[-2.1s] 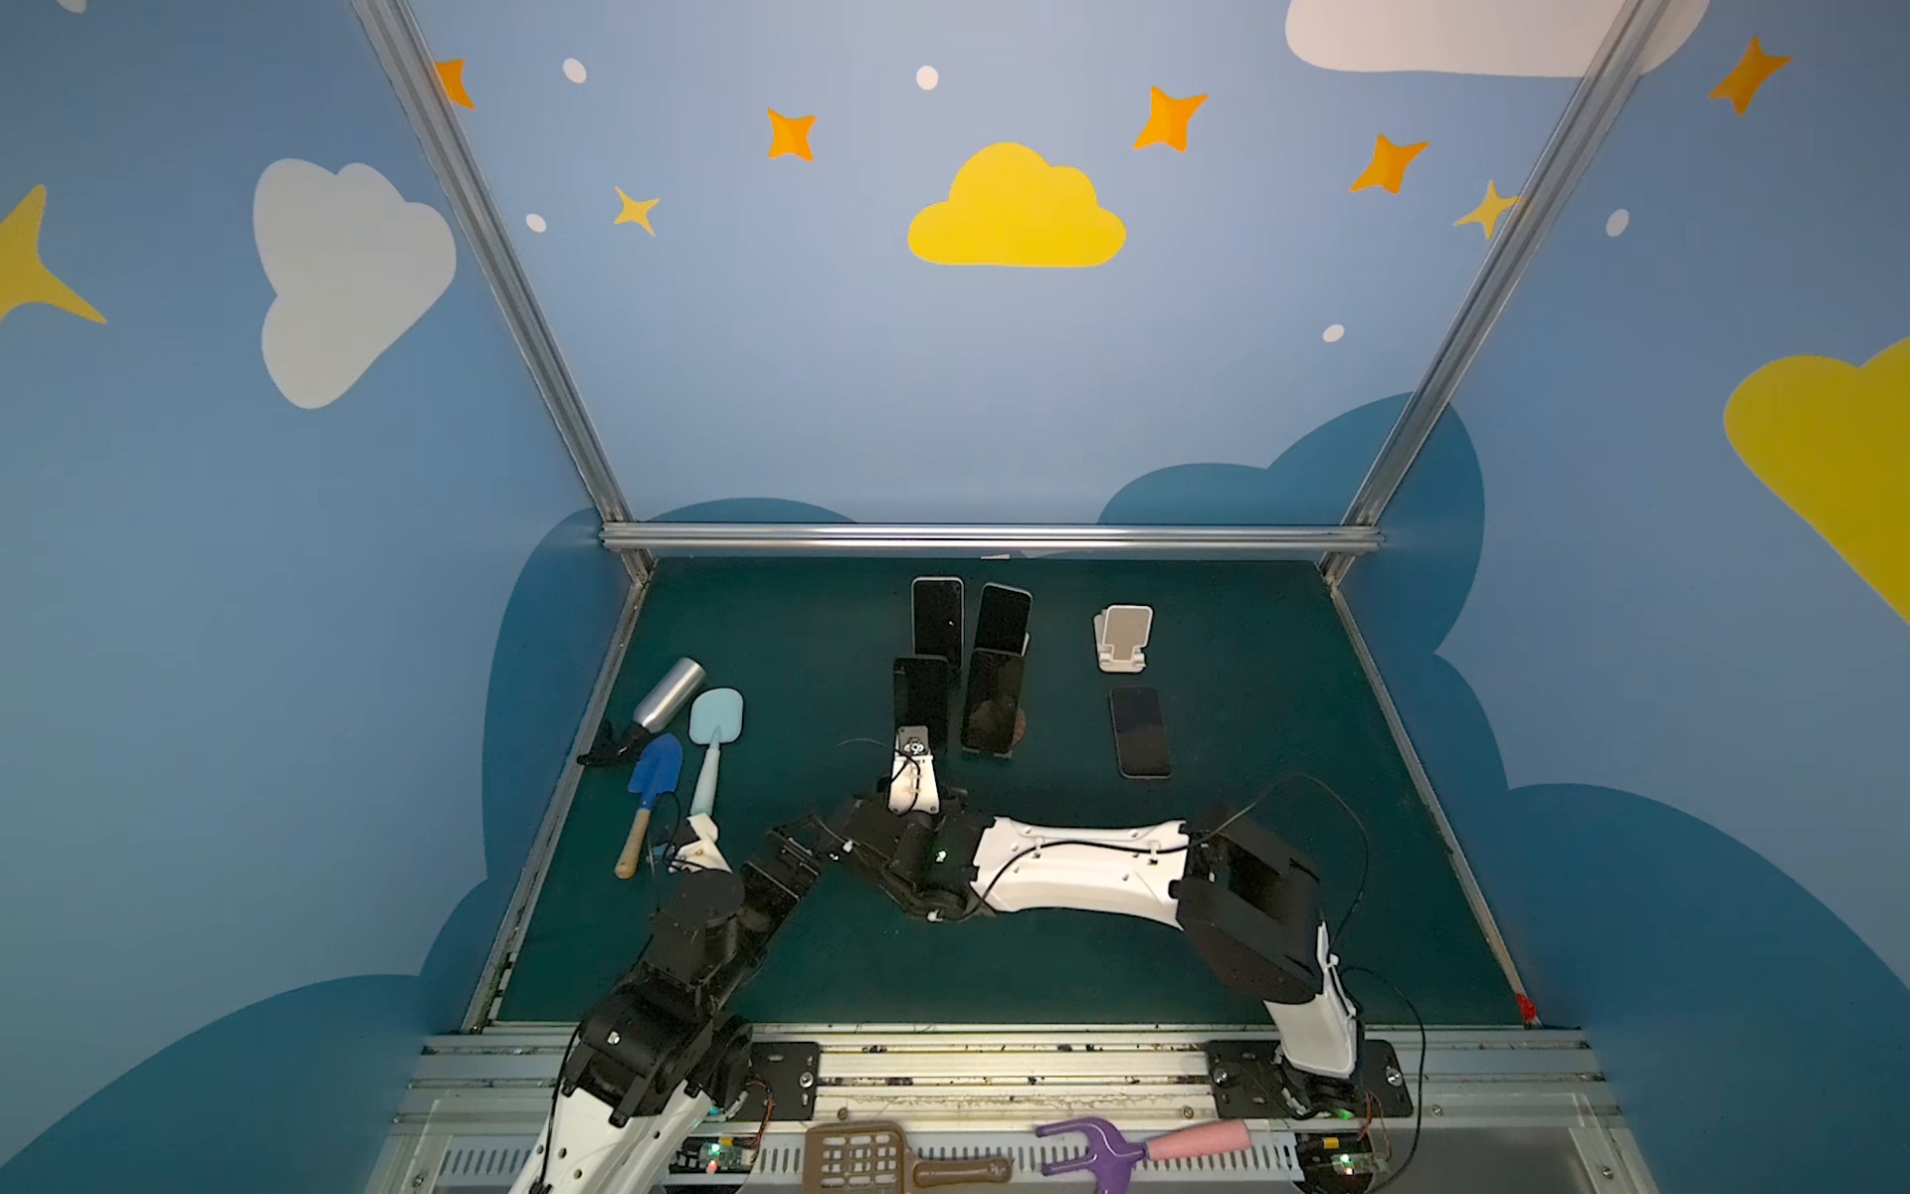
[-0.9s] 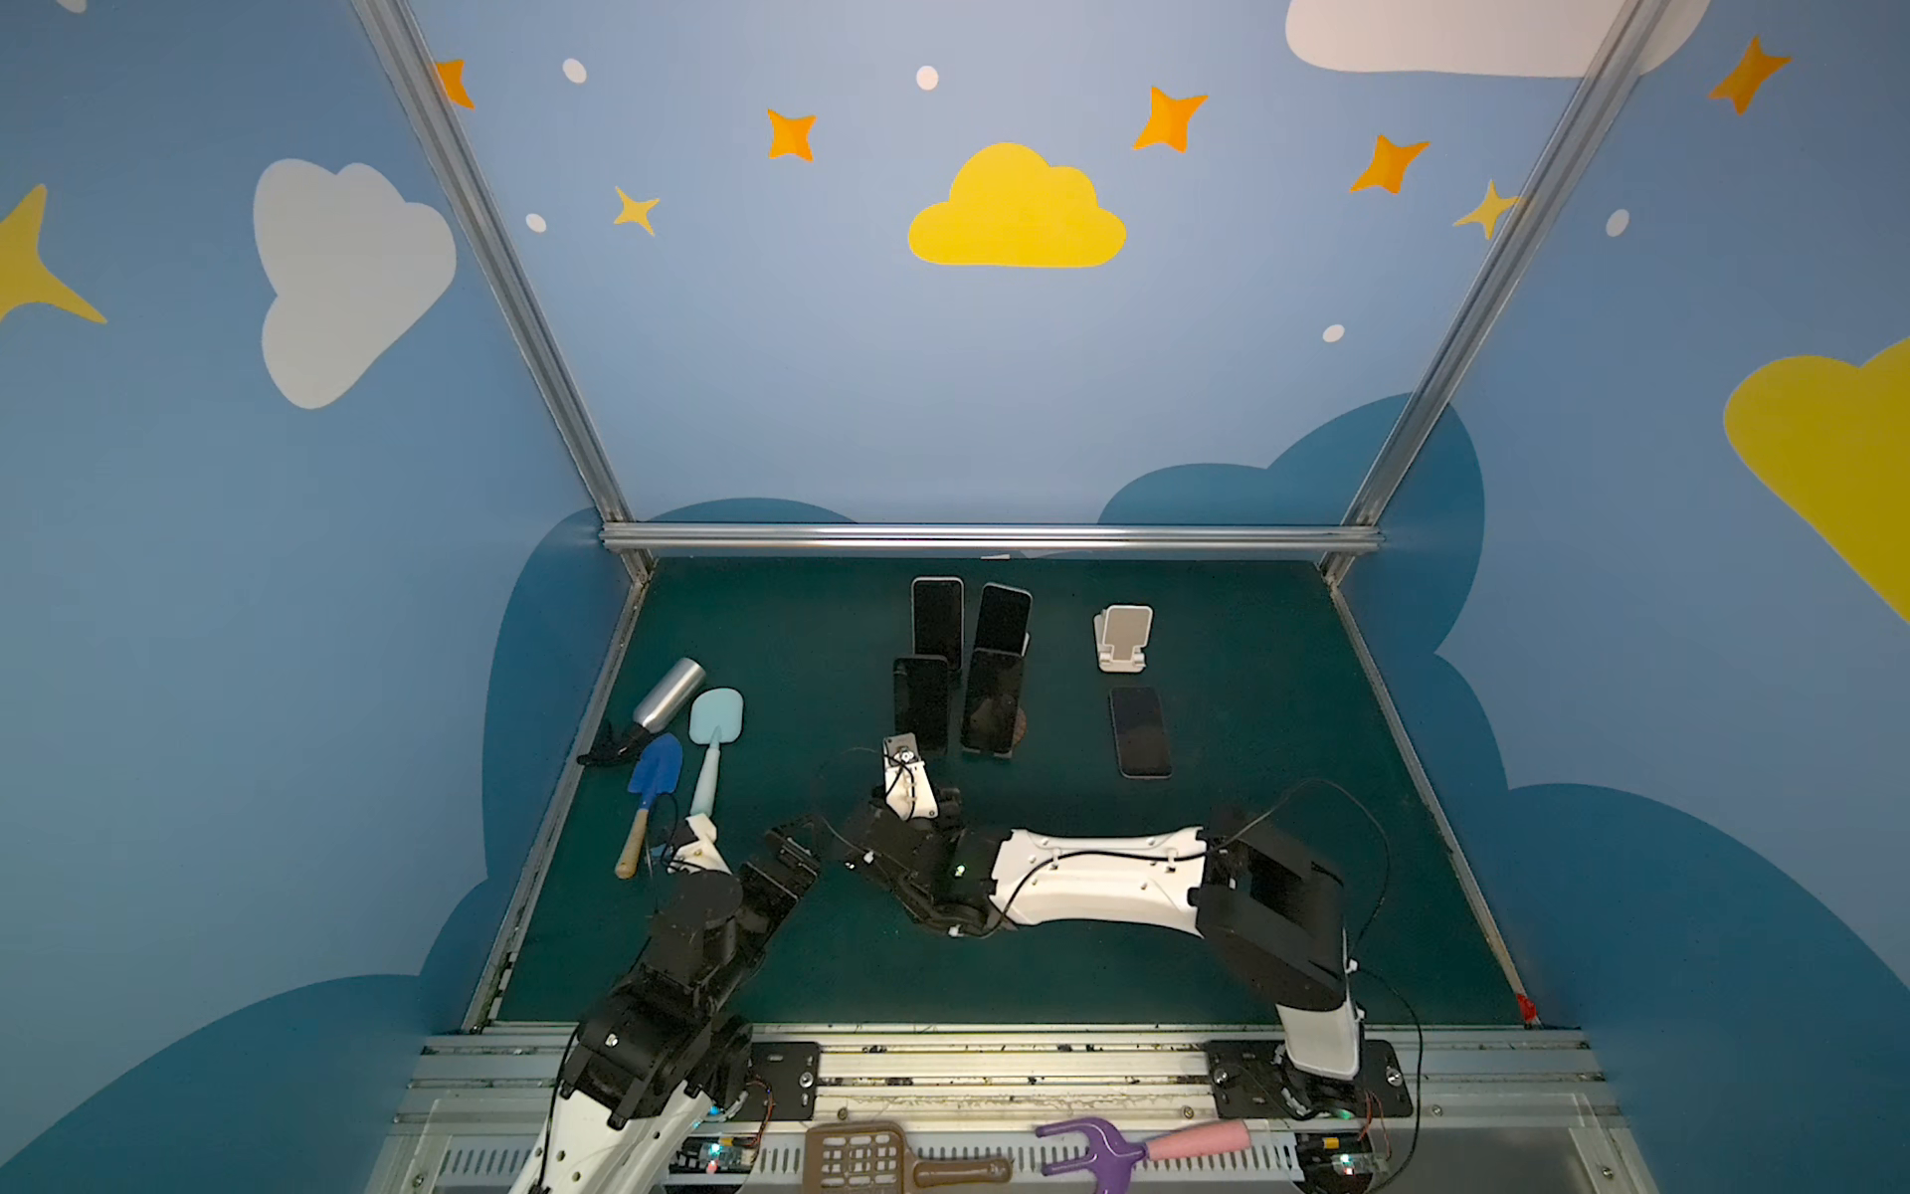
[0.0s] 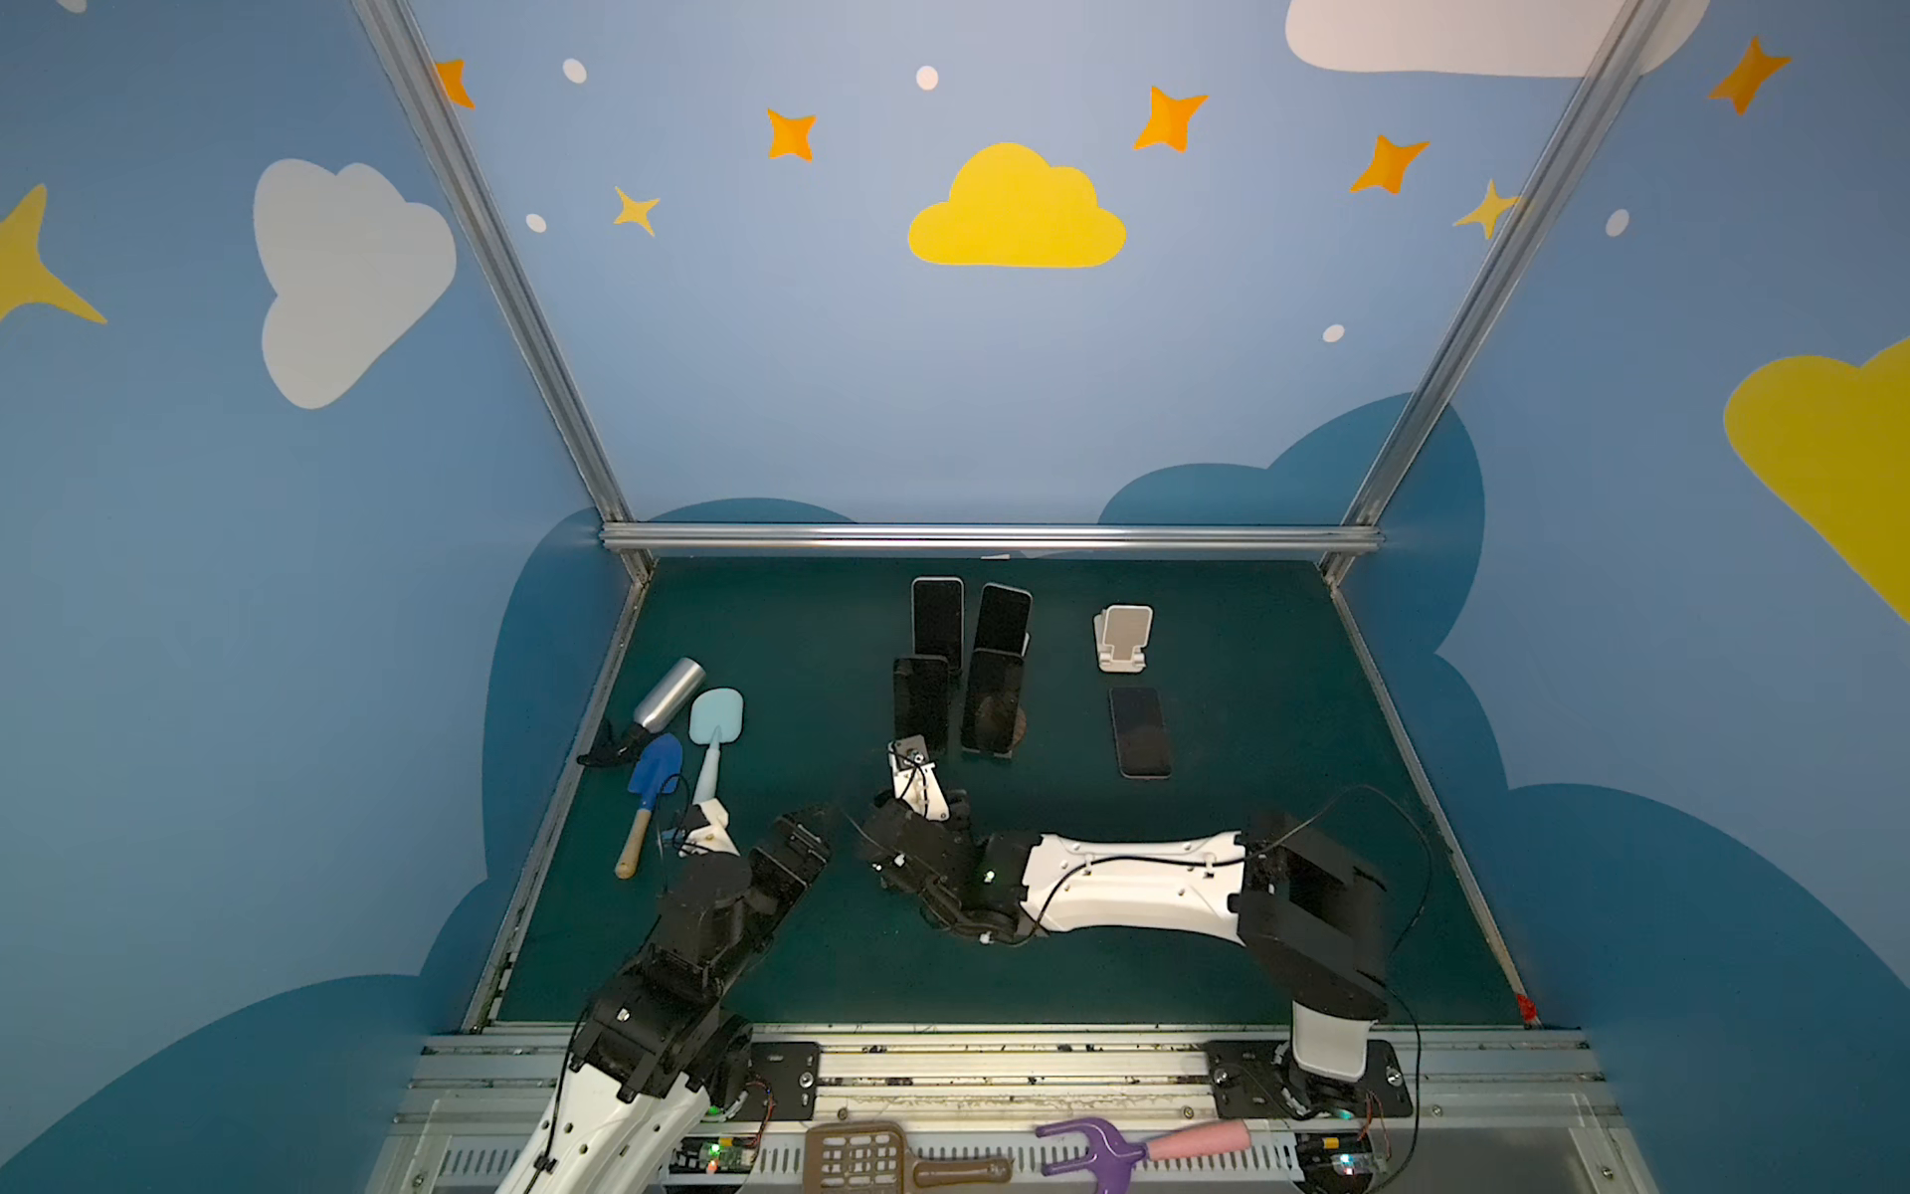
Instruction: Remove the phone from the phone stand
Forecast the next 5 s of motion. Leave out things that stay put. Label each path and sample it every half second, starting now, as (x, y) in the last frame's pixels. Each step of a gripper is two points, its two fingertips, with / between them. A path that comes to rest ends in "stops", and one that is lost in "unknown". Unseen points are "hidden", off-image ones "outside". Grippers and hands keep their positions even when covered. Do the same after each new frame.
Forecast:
dark blue phone: hidden hidden hidden (1005, 812) (1064, 810) (1099, 812) (1091, 783) (1084, 735) stops
right gripper: (868, 830)/(931, 830) (876, 826)/(938, 826) (903, 820)/(963, 820) (978, 811)/(1035, 811) (1037, 806)/(1094, 806) (1072, 806)/(1129, 806) (1061, 777)/(1121, 777) (1057, 726)/(1114, 726) stops

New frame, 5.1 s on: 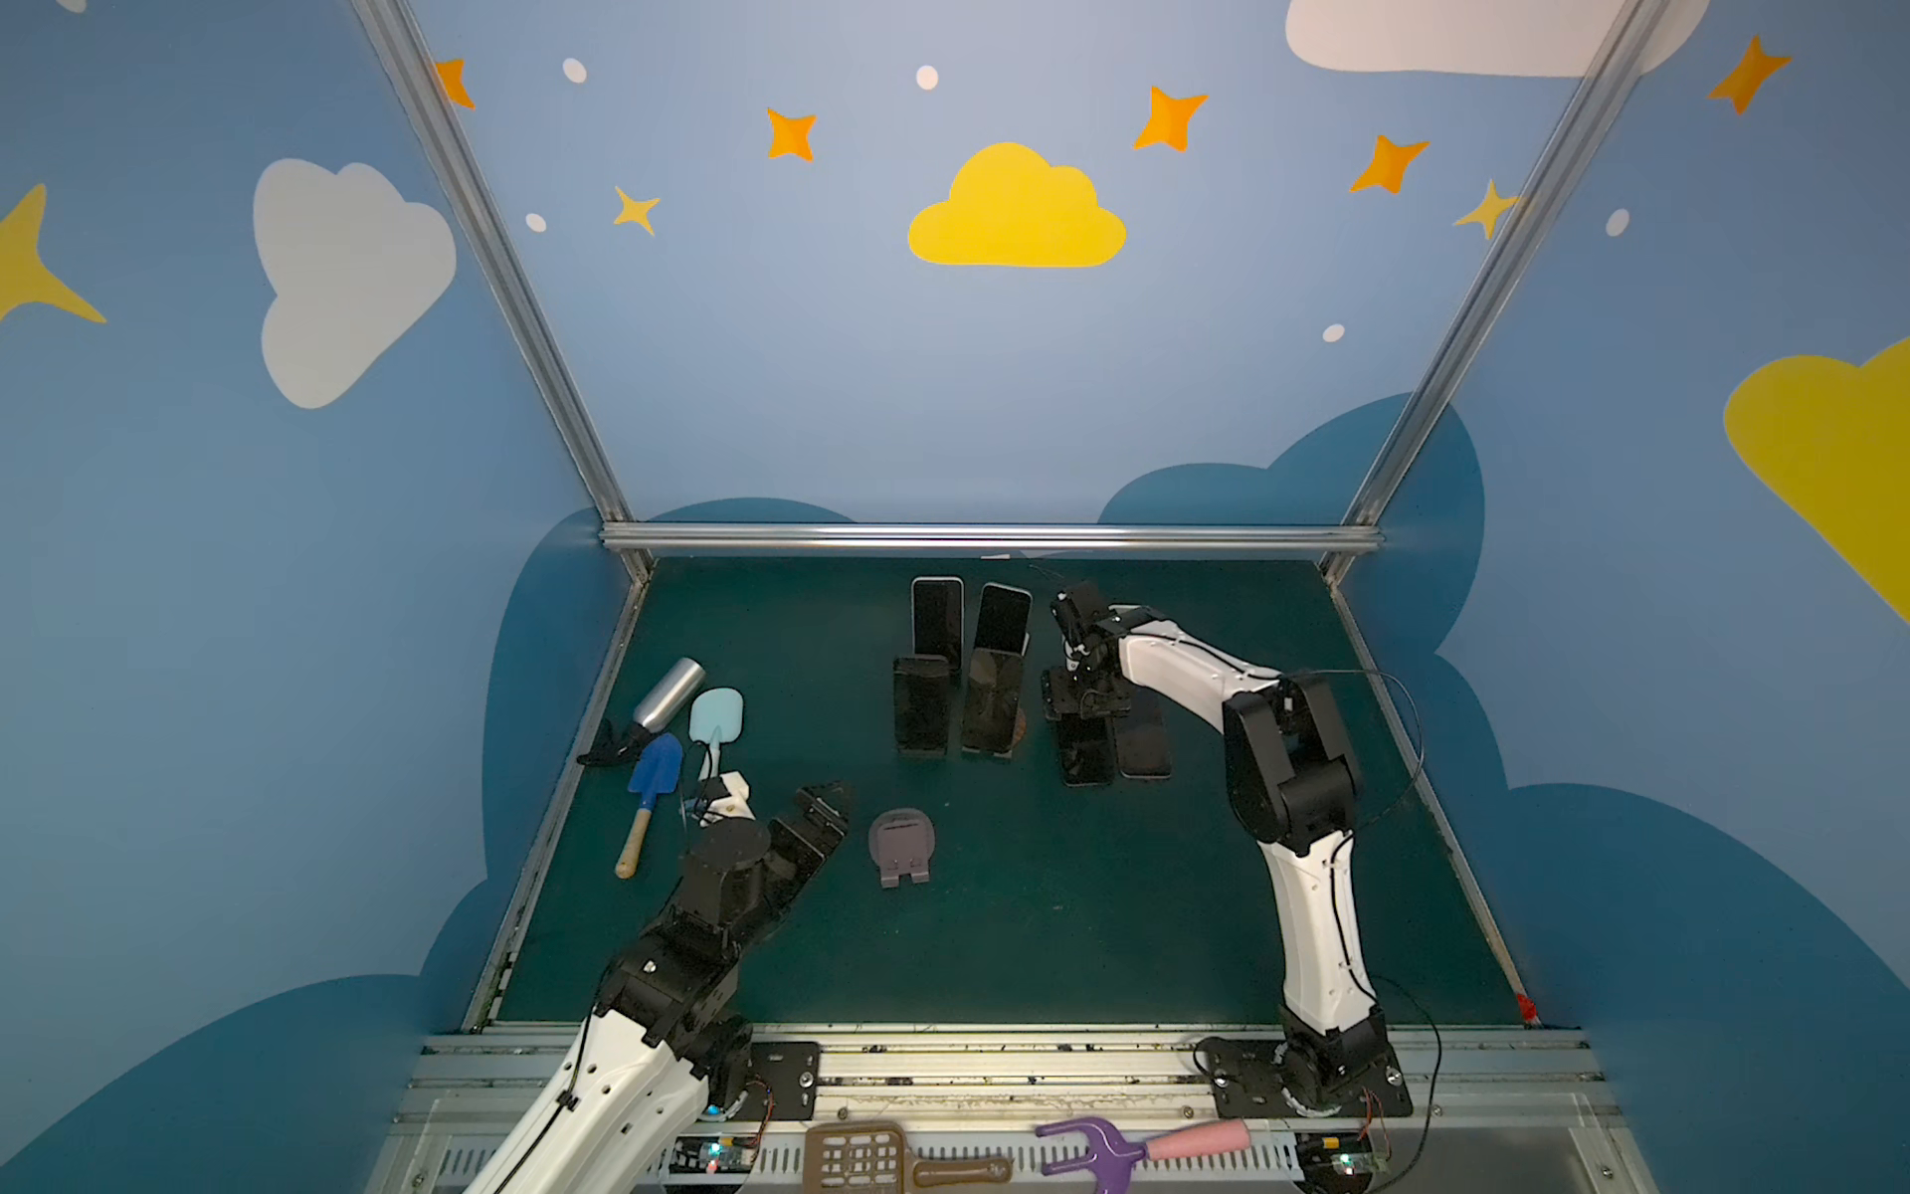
left gripper: (833, 779)/(856, 797) (830, 779)/(854, 797) (824, 782)/(847, 800) (822, 784)/(846, 802) (821, 785)/(845, 803) (819, 786)/(843, 804) (817, 789)/(841, 807) (815, 791)/(839, 809) (793, 802)/(816, 817) stops
right gripper: (1054, 719)/(1113, 719) (1050, 716)/(1113, 716) (1047, 716)/(1116, 716) (1046, 715)/(1120, 715) (1045, 713)/(1124, 713) (1047, 720)/(1127, 720) (1050, 731)/(1129, 731) (1053, 743)/(1131, 743) (945, 844)/(1017, 849) (851, 845)/(922, 851) (854, 851)/(913, 857)

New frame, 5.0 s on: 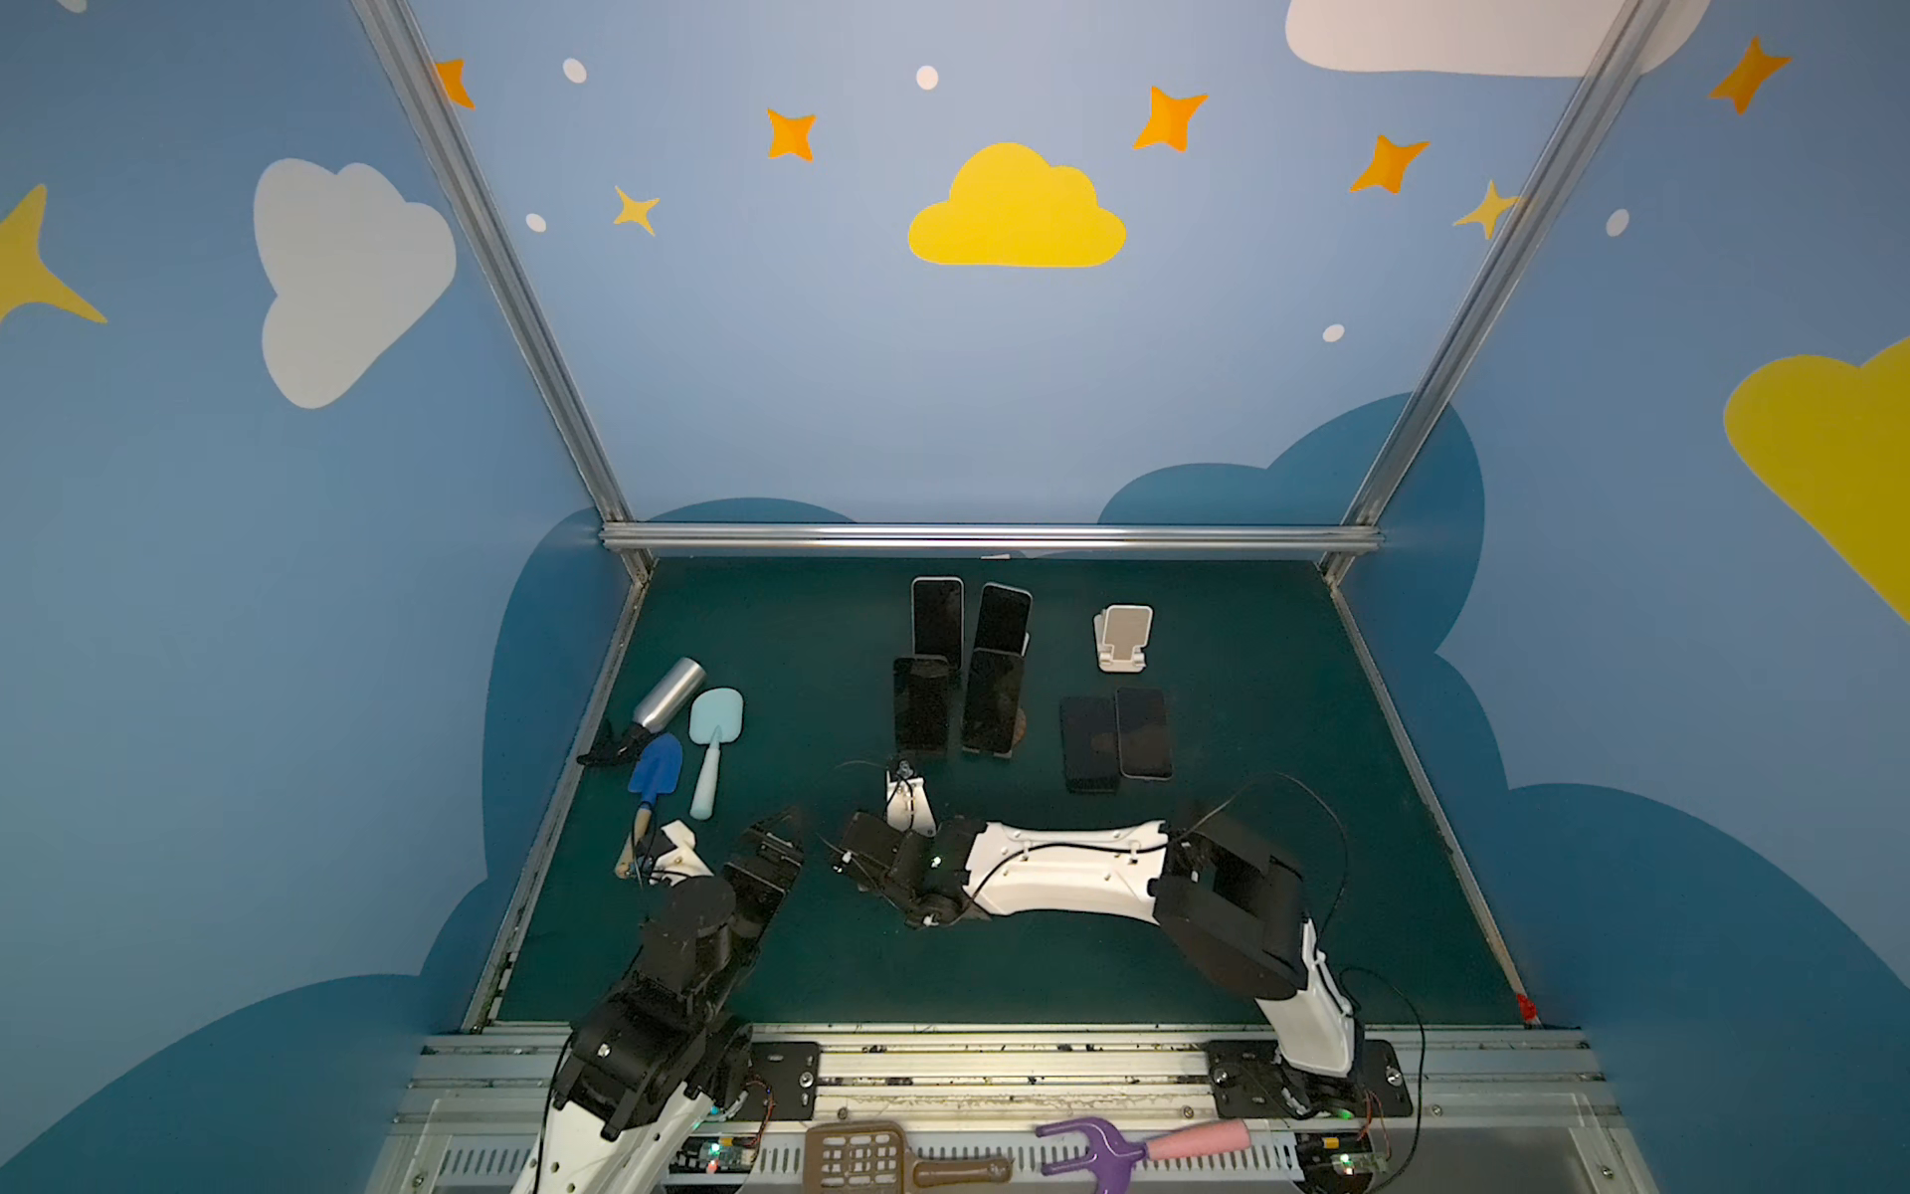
left gripper: (782, 806)/(809, 821) (782, 806)/(809, 821) (785, 806)/(809, 821) (800, 795)/(824, 811) (818, 786)/(842, 804) (833, 778)/(857, 796) (836, 773)/(859, 791) (838, 768)/(862, 786) (832, 764)/(856, 782) (828, 767)/(851, 785) (823, 777)/(847, 795)
right gripper: (854, 851)/(913, 857) (865, 851)/(907, 857) (880, 857)/(922, 863) (954, 847)/(995, 856) (1052, 808)/(1090, 817) (1131, 747)/(1170, 753) (1146, 693)/(1183, 698) (1161, 638)/(1197, 644) (1165, 636)/(1202, 642) (1169, 636)/(1223, 647) (1064, 707)/(1133, 711)

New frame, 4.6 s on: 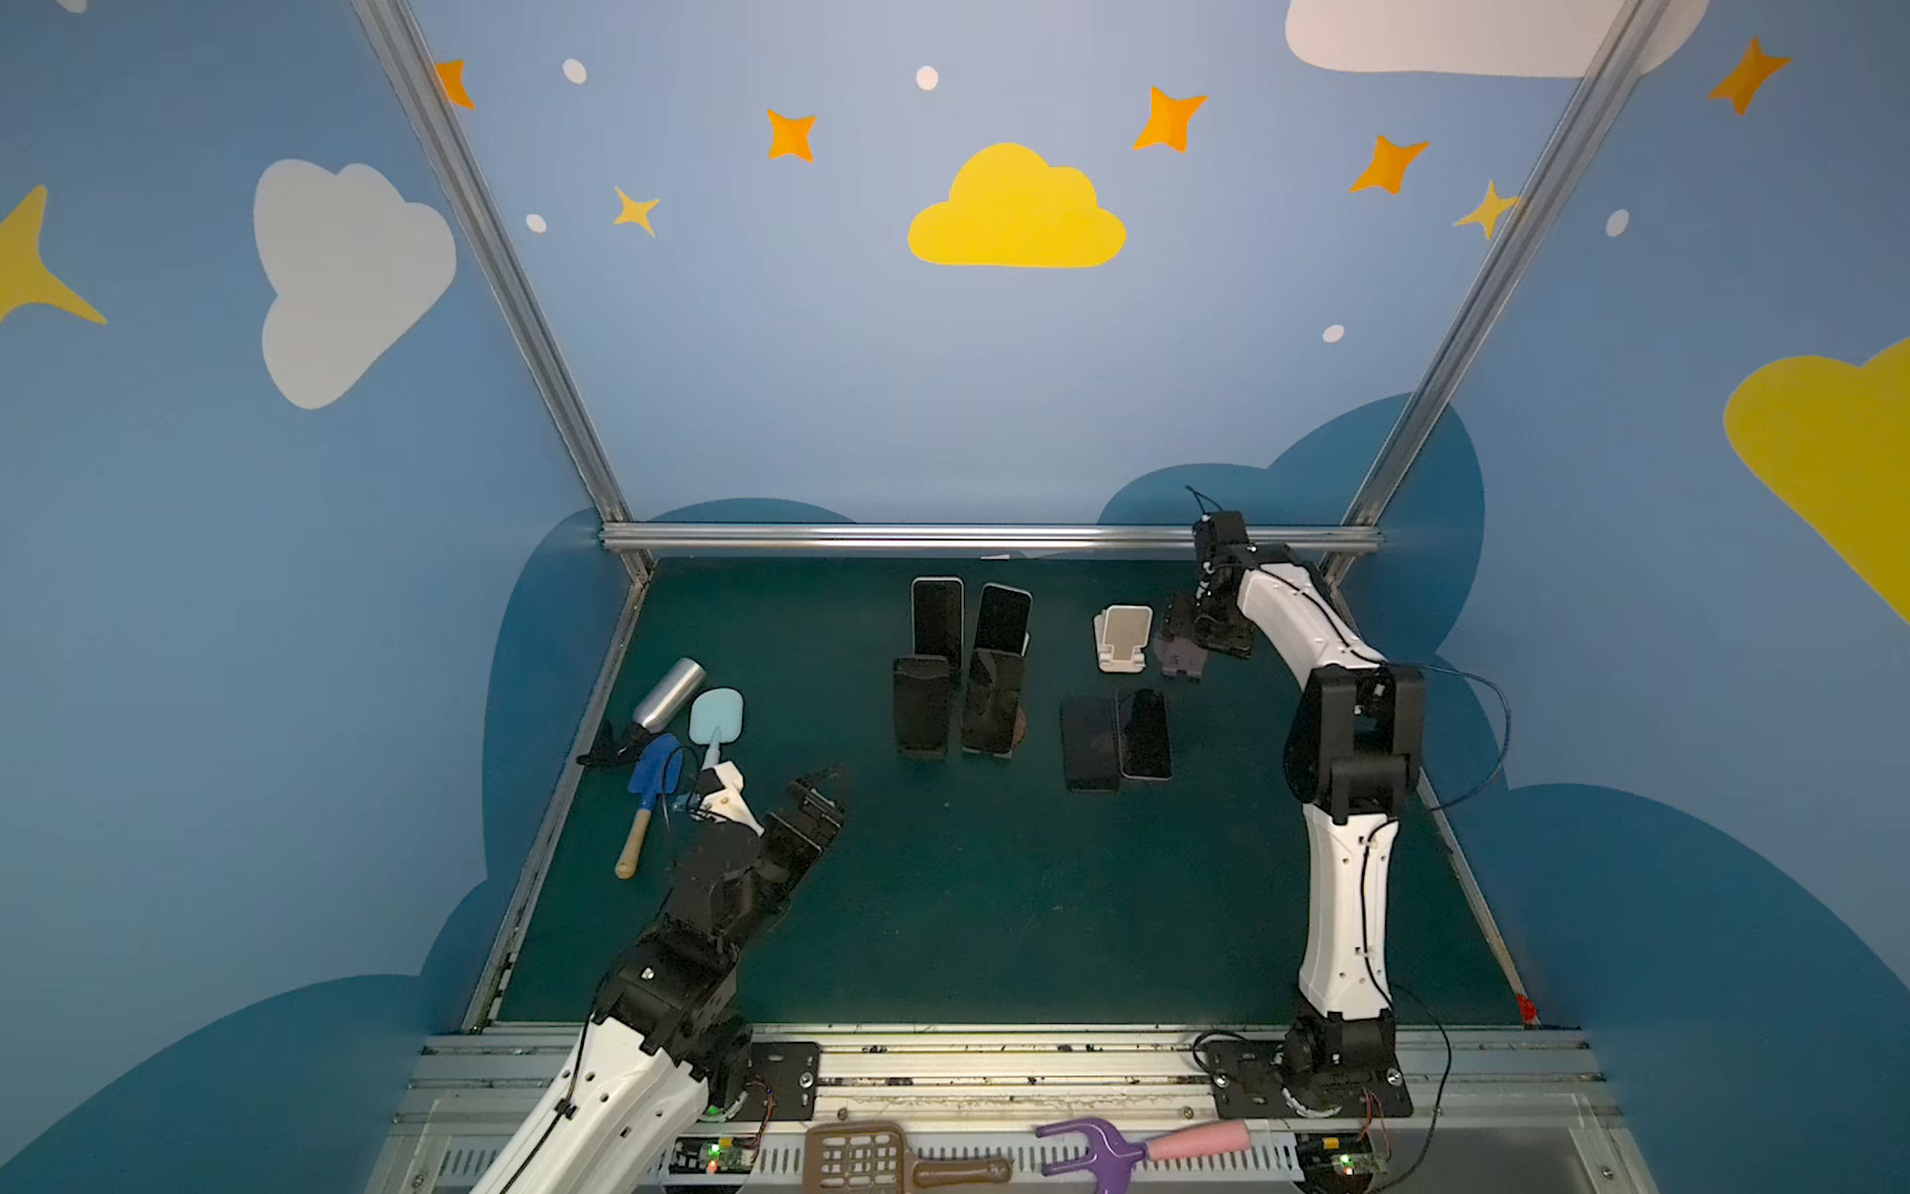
right gripper: (1170, 636)/(1227, 648) (1038, 725)/(1110, 727) (980, 733)/(1052, 734) (958, 713)/(1030, 718) (957, 708)/(1028, 714) (956, 710)/(1025, 715) (956, 710)/(1023, 716) (958, 710)/(1021, 716) (960, 712)/(1021, 718) stops

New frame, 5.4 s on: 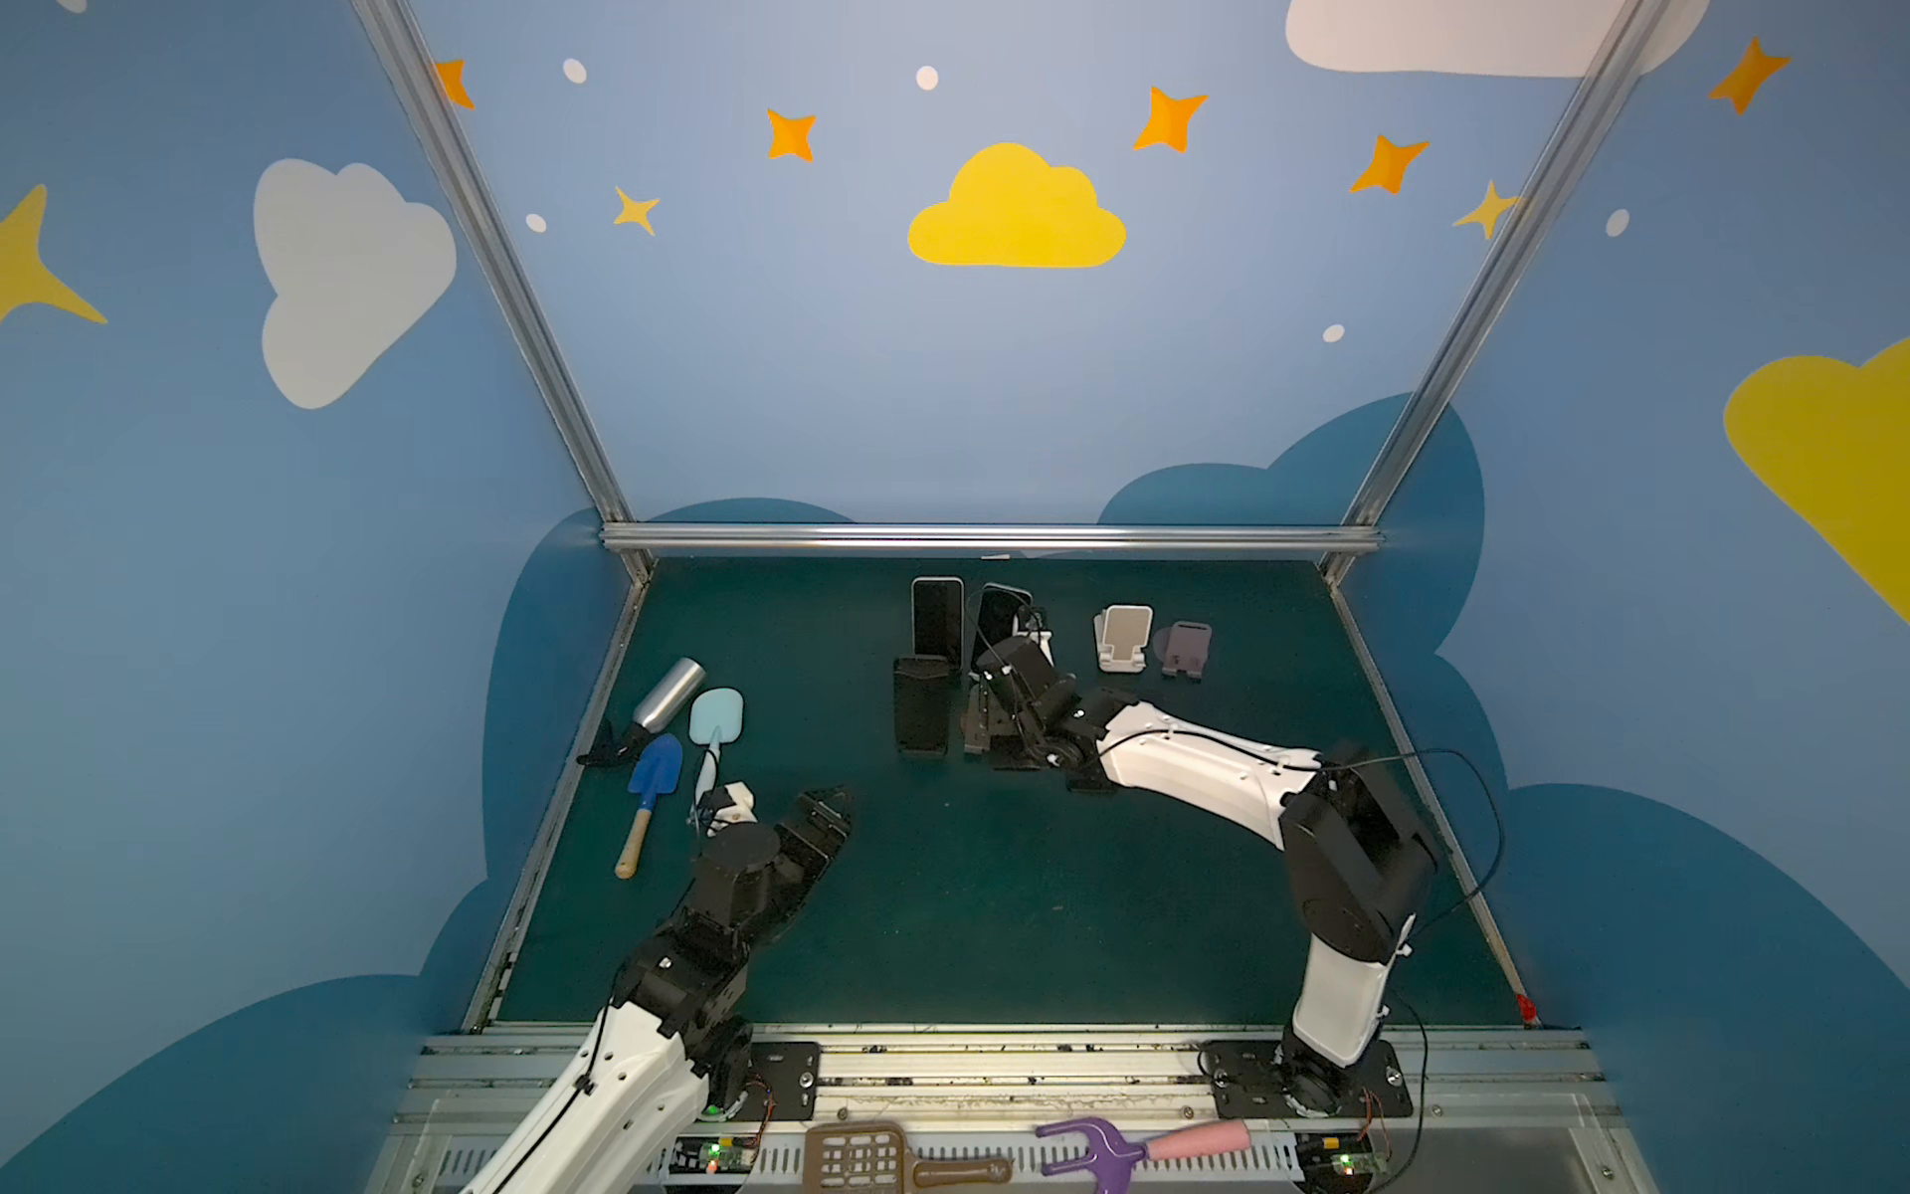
black phone: (1015, 719) (1070, 761) (1094, 809) (1082, 846) (1037, 852) stops
right gripper: (985, 728)/(1045, 731) (1040, 767)/(1100, 768) (1064, 806)/(1125, 806) (1052, 832)/(1115, 832) (1007, 828)/(1070, 828) (994, 834)/(1059, 834) (994, 839)/(1060, 839) (993, 838)/(1064, 838) stops

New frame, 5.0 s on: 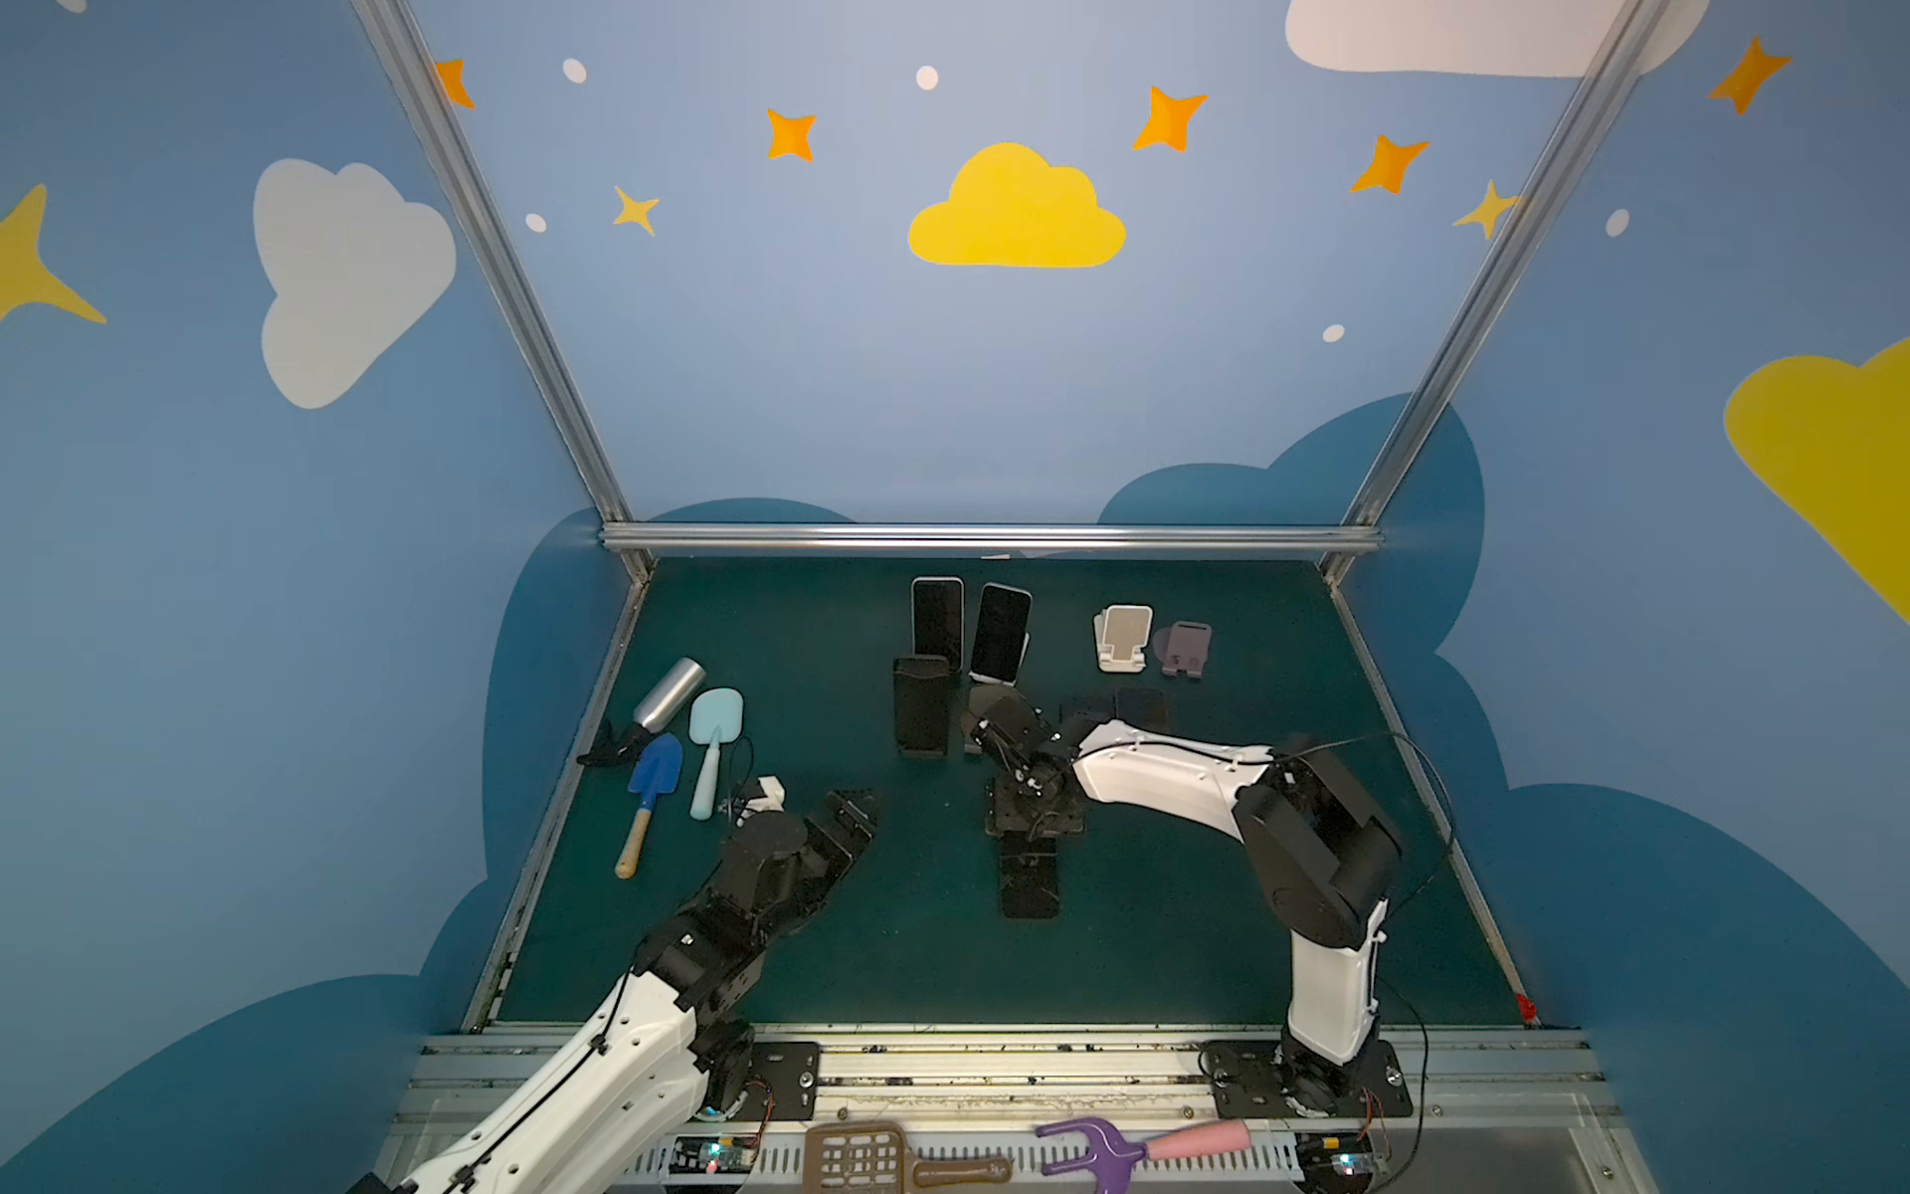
left gripper: (856, 785)/(880, 803) (856, 786)/(880, 803) (854, 787)/(878, 805) (849, 791)/(873, 808) (838, 799)/(862, 817) (833, 809)/(856, 827) stops
right gripper: (988, 833)/(1077, 833) (994, 824)/(1084, 824) (1005, 805)/(1095, 805) (1013, 787)/(1100, 787) (1011, 763)/(1094, 763) (987, 733)/(1062, 734) (972, 719)/(1044, 722) stops

